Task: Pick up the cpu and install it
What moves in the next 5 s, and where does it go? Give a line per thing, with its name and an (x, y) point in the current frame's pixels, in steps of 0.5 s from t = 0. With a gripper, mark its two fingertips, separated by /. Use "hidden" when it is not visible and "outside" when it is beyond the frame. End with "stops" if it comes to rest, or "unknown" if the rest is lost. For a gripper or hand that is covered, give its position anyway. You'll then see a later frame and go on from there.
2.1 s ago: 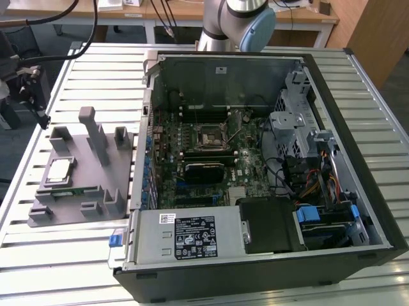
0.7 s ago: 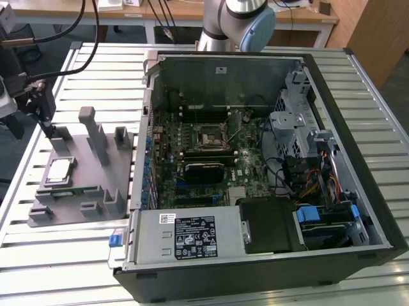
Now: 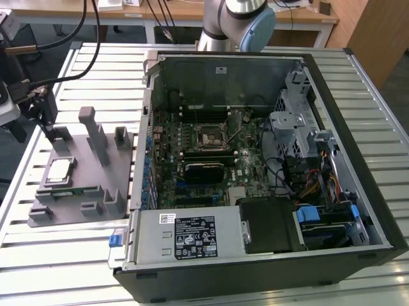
black two-finger gripper: (22, 142)/(52, 142) (24, 144)/(54, 144) (25, 146)/(55, 147) (27, 149)/(56, 150) (28, 152)/(58, 153) (29, 155)/(59, 155) (30, 157)/(61, 157) (31, 159)/(63, 159) (33, 162)/(64, 161) (34, 163)/(65, 162) (35, 164)/(65, 163)

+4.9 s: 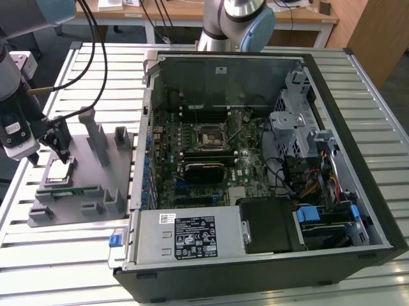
black two-finger gripper: (35, 164)/(65, 163) (36, 165)/(66, 164) (38, 166)/(68, 166) (39, 168)/(69, 167) (40, 170)/(70, 168) (41, 171)/(70, 170) (43, 172)/(71, 171) (44, 173)/(71, 171) (46, 173)/(71, 172) stops

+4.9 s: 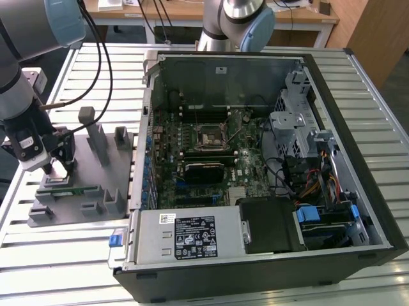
silver square CPU: (59, 170) (59, 170) (59, 169) (58, 169) (58, 168) (57, 167) (57, 166) (54, 163) (52, 160) (50, 158) (49, 156)
black two-finger gripper: (49, 173)/(70, 172) (49, 173)/(70, 172) (48, 173)/(69, 172) (48, 173)/(69, 171) (48, 172)/(69, 171) (47, 171)/(68, 170) (47, 171)/(68, 170) (44, 167)/(66, 166) (42, 163)/(63, 163) (41, 161)/(62, 161) (39, 160)/(61, 160)

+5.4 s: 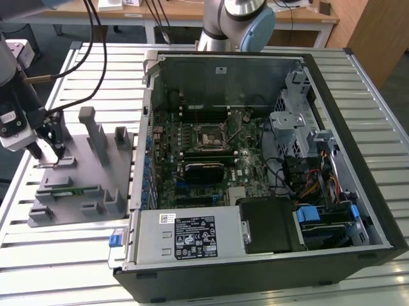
silver square CPU: (48, 155) (46, 153) (45, 150) (43, 148) (42, 145) (41, 144) (40, 142) (39, 140) (37, 138) (35, 135) (33, 133)
black two-finger gripper: (38, 158)/(59, 158) (36, 156)/(58, 156) (35, 153)/(57, 153) (33, 151)/(56, 151) (32, 149)/(55, 149) (31, 147)/(54, 147) (30, 146)/(53, 146) (29, 144)/(52, 144) (27, 141)/(50, 141) (25, 139)/(48, 138) (23, 136)/(47, 135)

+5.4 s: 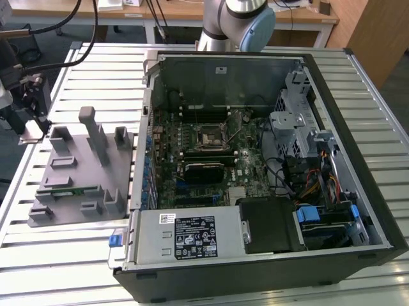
silver square CPU: (32, 131) (30, 128) (28, 125) (26, 122) (25, 120) (24, 119) (23, 117) (21, 115) (19, 111) (16, 106) (14, 103)
black two-finger gripper: (21, 134)/(45, 133) (19, 131)/(44, 130) (17, 128)/(42, 127) (15, 125)/(40, 125) (13, 123)/(39, 123) (13, 122)/(38, 121) (11, 120)/(37, 119) (10, 118)/(36, 117) (7, 114)/(33, 113) (4, 109)/(31, 108) (2, 106)/(29, 104)

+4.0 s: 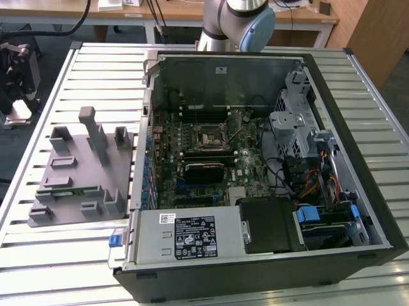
silver square CPU: (19, 111) (16, 106) (14, 103) (14, 101) (19, 101) (24, 100) (28, 100) (29, 97) (28, 94) (27, 90) (29, 89)
black two-finger gripper: (7, 114)/(33, 113) (4, 109)/(31, 108) (2, 106)/(29, 104) (2, 104)/(29, 103) (7, 104)/(34, 103) (12, 104)/(39, 102) (17, 103)/(43, 101) (17, 100)/(43, 99) (16, 97)/(43, 96) (15, 94)/(42, 92) (16, 92)/(44, 91)

